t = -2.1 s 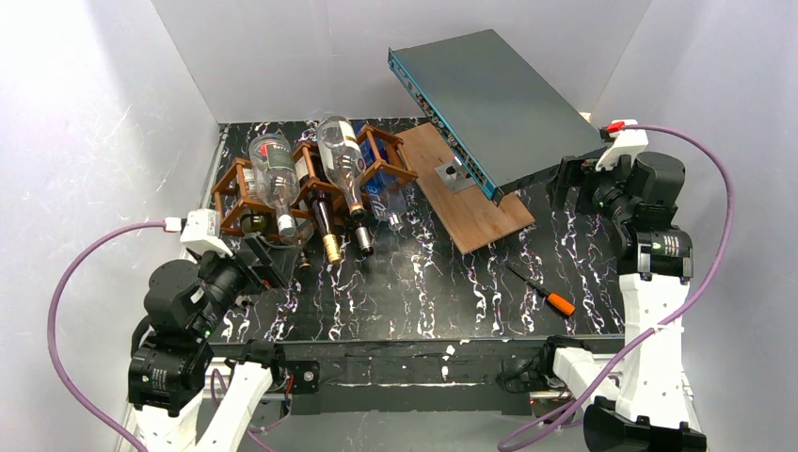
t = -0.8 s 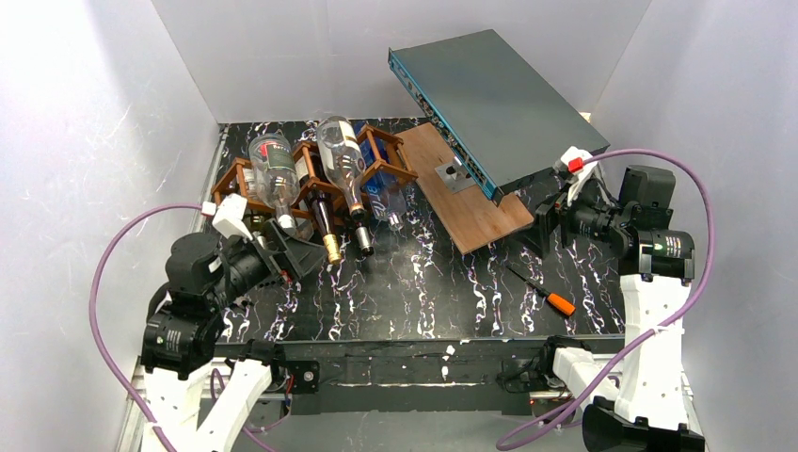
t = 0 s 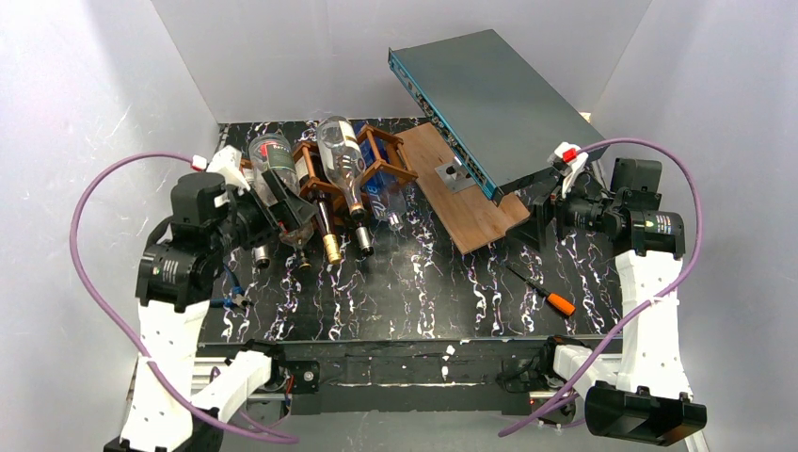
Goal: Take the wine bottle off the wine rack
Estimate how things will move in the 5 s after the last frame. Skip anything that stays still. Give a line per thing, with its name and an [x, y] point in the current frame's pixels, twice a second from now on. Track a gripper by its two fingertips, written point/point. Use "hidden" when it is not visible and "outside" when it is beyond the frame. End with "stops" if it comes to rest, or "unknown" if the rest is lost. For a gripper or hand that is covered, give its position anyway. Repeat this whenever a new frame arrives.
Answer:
clear green-labelled wine bottle: [276, 179] [276, 179] [276, 179] [276, 179] [276, 176] [276, 175] [277, 176] [276, 178] [278, 175] [281, 173] [317, 181]
left gripper: [294, 230]/[314, 210] [285, 218]/[305, 208] [282, 220]/[303, 212] [282, 223]/[302, 216] [282, 226]/[301, 218] [282, 227]/[297, 222] [281, 230]/[296, 225] [278, 236]/[293, 230] [278, 239]/[294, 229] [281, 242]/[297, 225] [307, 249]/[323, 230]

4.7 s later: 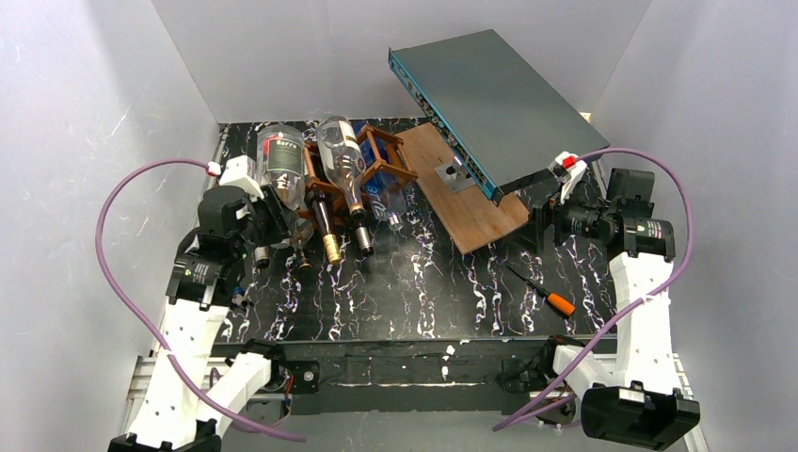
clear green-labelled wine bottle: [283, 172] [346, 189] [408, 206] [431, 232] [448, 272] [460, 286] stops
left gripper: [282, 243]/[298, 224] [328, 253]/[346, 236] [374, 263]/[393, 249] [401, 276]/[415, 265] [416, 302]/[435, 301] [428, 309]/[453, 310] [435, 303]/[464, 309] [449, 301]/[480, 299] [456, 301]/[491, 292] [459, 296]/[495, 283] [459, 282]/[484, 268]
right gripper: [537, 253]/[511, 235] [539, 263]/[511, 245] [540, 272]/[510, 255] [541, 288]/[510, 268] [518, 297]/[509, 264] [503, 311]/[502, 267] [493, 308]/[488, 267] [491, 306]/[485, 269] [491, 306]/[483, 269] [489, 305]/[481, 266] [488, 299]/[485, 258]

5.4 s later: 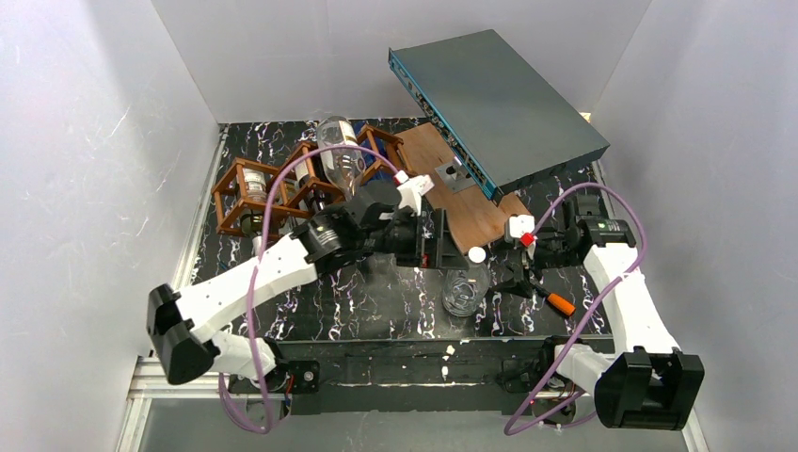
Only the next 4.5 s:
clear green-labelled wine bottle: [466, 285] [466, 285] [471, 282] [485, 275] [500, 268] [523, 256] [561, 236] [590, 211] [592, 206] [592, 204]
left gripper: [455, 268]/[465, 260] [393, 279]/[412, 257] [350, 287]/[376, 255] [344, 289]/[371, 256] [339, 291]/[366, 258] [333, 293]/[361, 259] [328, 295]/[355, 260] [322, 297]/[349, 261] [329, 294]/[356, 259] [336, 291]/[362, 257]
right gripper: [490, 291]/[491, 250] [482, 286]/[478, 246] [482, 279]/[475, 241] [494, 265]/[492, 235] [507, 251]/[509, 229] [530, 235]/[535, 217] [569, 215]/[574, 197] [600, 189]/[606, 173] [604, 187]/[609, 169] [605, 183]/[610, 158]

